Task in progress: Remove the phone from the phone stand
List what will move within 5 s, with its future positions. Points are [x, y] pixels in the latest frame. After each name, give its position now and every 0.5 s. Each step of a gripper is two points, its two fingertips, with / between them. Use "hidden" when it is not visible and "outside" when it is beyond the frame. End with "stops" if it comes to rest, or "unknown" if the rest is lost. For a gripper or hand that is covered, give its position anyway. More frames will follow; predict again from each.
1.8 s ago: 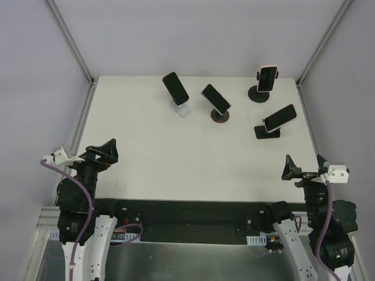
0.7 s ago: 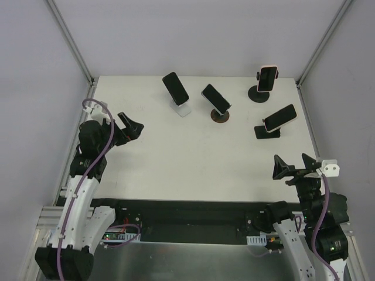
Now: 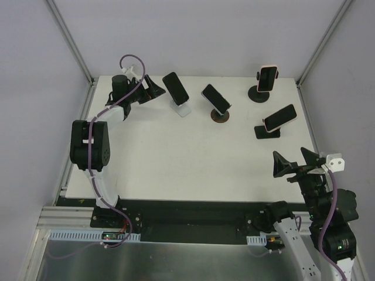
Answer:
black phone: [176, 88] [176, 88] [176, 88] [174, 95] [172, 111] [171, 120] [168, 123] [165, 126] [163, 127] stops
silver phone stand: [179, 101] [179, 101] [180, 101] [177, 107] [175, 124] [174, 133] [172, 136] [170, 137] [169, 138] stops
robot's left gripper: [155, 94]/[165, 90] [168, 87]/[173, 84] [173, 86]/[173, 86] [171, 92]/[171, 92] [169, 109]/[169, 108] [168, 118]/[168, 118] [165, 120]/[165, 120] [161, 123]/[162, 123] [158, 124]/[159, 123] [157, 126]/[158, 125] [153, 124]/[158, 124]
robot's right gripper: [275, 150]/[301, 147] [275, 153]/[300, 151] [276, 154]/[301, 153] [276, 154]/[301, 154] [271, 153]/[296, 151] [257, 149]/[280, 143] [250, 149]/[271, 142] [245, 149]/[264, 140] [242, 148]/[260, 138] [240, 147]/[259, 137] [239, 147]/[257, 137]

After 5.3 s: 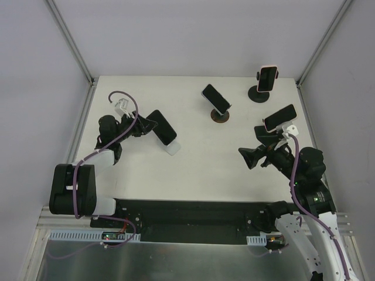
black phone: [161, 128] [162, 125] [161, 119] [174, 123] [201, 146] [211, 157] [212, 159] [215, 163] [217, 161] [218, 160] [225, 161]
robot's left gripper: [152, 122]/[157, 122] [153, 118]/[154, 118] [151, 108]/[152, 108] [166, 112]/[167, 112] [196, 133]/[196, 133] [206, 144]/[207, 144] [207, 147]/[207, 147] [209, 150]/[210, 150] [211, 148]/[212, 148] [211, 147]/[212, 147] [191, 134]/[203, 135]
robot's right gripper: [239, 148]/[257, 137] [240, 150]/[258, 140] [239, 151]/[257, 140] [229, 153]/[243, 144] [212, 164]/[225, 155] [204, 163]/[220, 153] [202, 162]/[220, 155] [204, 165]/[222, 157] [206, 169]/[224, 161] [209, 169]/[225, 161] [214, 170]/[230, 164]

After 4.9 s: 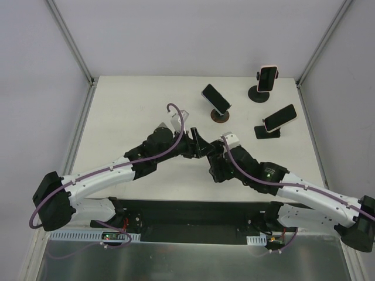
black phone: [220, 161] [237, 161] [236, 158] [233, 160] stops
silver phone stand: [168, 139] [168, 139] [168, 139] [168, 139] [168, 139] [168, 139] [163, 140] [155, 141] [144, 143] [116, 154] [100, 144]
robot's left gripper: [204, 144]/[214, 146] [151, 126]/[169, 126] [133, 133]/[154, 134] [132, 133]/[154, 135] [137, 134]/[158, 134] [151, 137]/[170, 131] [153, 135]/[171, 127] [158, 132]/[171, 126] [142, 132]/[144, 131] [114, 141]/[114, 141] [91, 134]/[91, 133]
robot's right gripper: [211, 170]/[226, 163] [229, 168]/[246, 166] [228, 166]/[244, 165] [224, 166]/[241, 168] [223, 166]/[242, 167] [229, 142]/[251, 140] [232, 145]/[253, 143] [231, 146]/[252, 143] [231, 147]/[251, 144] stops

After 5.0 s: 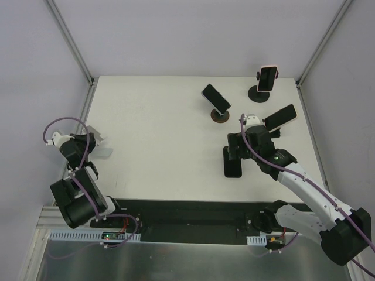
robot's left gripper: [91, 133]/[91, 132] [93, 136]/[94, 135] [89, 148]/[92, 137] [79, 139]/[85, 126] [82, 116]/[100, 104] [126, 135]/[145, 133] [130, 141]/[148, 139] [133, 142]/[151, 140] stops
robot's right gripper: [229, 149]/[249, 145] [229, 149]/[249, 144] [229, 148]/[249, 143] [226, 138]/[246, 133] [219, 122]/[238, 114] [216, 106]/[231, 99] [211, 103]/[224, 95] [208, 103]/[221, 95] [208, 105]/[221, 96] [210, 104]/[221, 97] [211, 102]/[222, 95]

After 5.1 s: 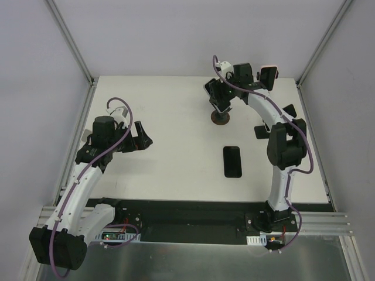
black phone with light rim: [217, 95] [213, 106] [213, 136] [214, 160] stops
robot's left gripper: [134, 142]/[152, 140] [116, 138]/[136, 135] [107, 137]/[129, 133] [113, 136]/[136, 134] stops
robot's right gripper: [211, 100]/[223, 93] [206, 110]/[221, 105] [209, 152]/[226, 151] [205, 162]/[222, 162] [205, 163]/[221, 164] [204, 163]/[220, 164] [204, 162]/[221, 165] [203, 162]/[222, 165] [204, 162]/[222, 164] [205, 162]/[220, 163] [203, 159]/[222, 160]

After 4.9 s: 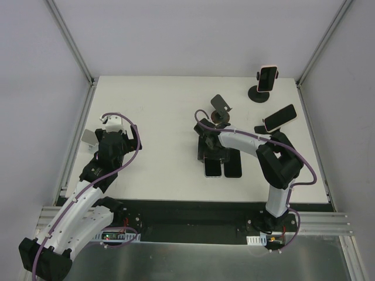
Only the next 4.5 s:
grey phone stand with round wooden base: [220, 111] [220, 111] [220, 111] [220, 111] [220, 111] [213, 116] [183, 129] [181, 133] [166, 137] [143, 144]
robot's left gripper: [114, 136]/[137, 134] [117, 136]/[139, 135] [122, 136]/[144, 136] [133, 135]/[153, 136] [139, 135]/[158, 136] [152, 124]/[170, 124] [167, 119]/[179, 119] [175, 127]/[179, 127] [172, 130]/[172, 130] [134, 136]/[134, 136]
robot's right gripper: [204, 161]/[222, 162] [206, 128]/[224, 127] [218, 112]/[233, 106] [215, 110]/[228, 101] [215, 111]/[225, 103] [208, 117]/[217, 109] [179, 132]/[186, 120] [177, 137]/[183, 124] [171, 141]/[179, 126] [185, 159]/[194, 143]

